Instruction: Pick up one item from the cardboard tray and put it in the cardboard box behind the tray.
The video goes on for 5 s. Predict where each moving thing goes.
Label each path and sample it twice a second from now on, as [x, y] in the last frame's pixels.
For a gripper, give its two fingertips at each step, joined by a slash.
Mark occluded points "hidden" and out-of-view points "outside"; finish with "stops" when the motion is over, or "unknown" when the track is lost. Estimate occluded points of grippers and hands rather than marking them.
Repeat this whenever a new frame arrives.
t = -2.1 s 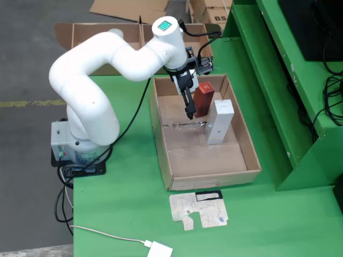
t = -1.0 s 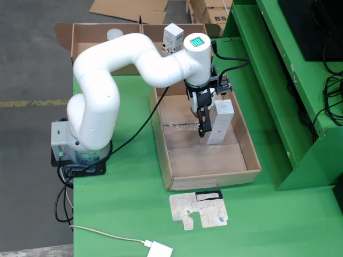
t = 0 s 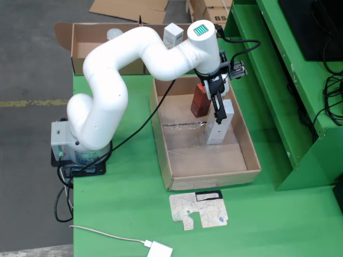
black two-finger gripper: [219, 123]/[213, 99] [219, 123]/[213, 99] [219, 123]/[213, 99] [219, 123]/[213, 99] [219, 127]/[213, 102] [220, 134]/[214, 108] [223, 136]/[218, 110] [240, 123]/[232, 99] [246, 116]/[237, 92] stops

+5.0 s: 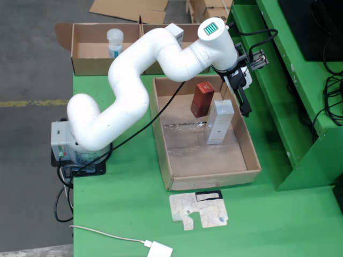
black two-finger gripper: [246, 116]/[237, 92] [243, 119]/[234, 96] [239, 122]/[231, 98] [237, 124]/[229, 100] [236, 126]/[228, 102] [234, 129]/[226, 104] [232, 131]/[224, 106] [229, 133]/[223, 108] stops

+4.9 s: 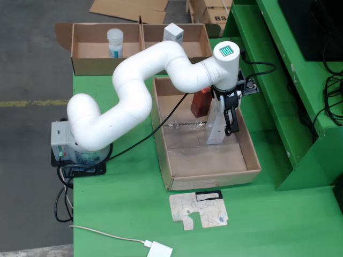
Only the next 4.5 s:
tall white carton: [219, 122] [219, 122] [219, 122] [219, 122] [219, 123] [219, 122] [221, 119] [237, 108] [258, 98] [275, 91]
black two-finger gripper: [228, 135]/[222, 109] [228, 135]/[222, 109] [226, 132]/[221, 111] [224, 129]/[221, 113] [224, 128]/[221, 114] [223, 128]/[220, 114] [225, 125]/[222, 111] [240, 112]/[236, 98] [260, 100]/[255, 88] [274, 94]/[269, 82]

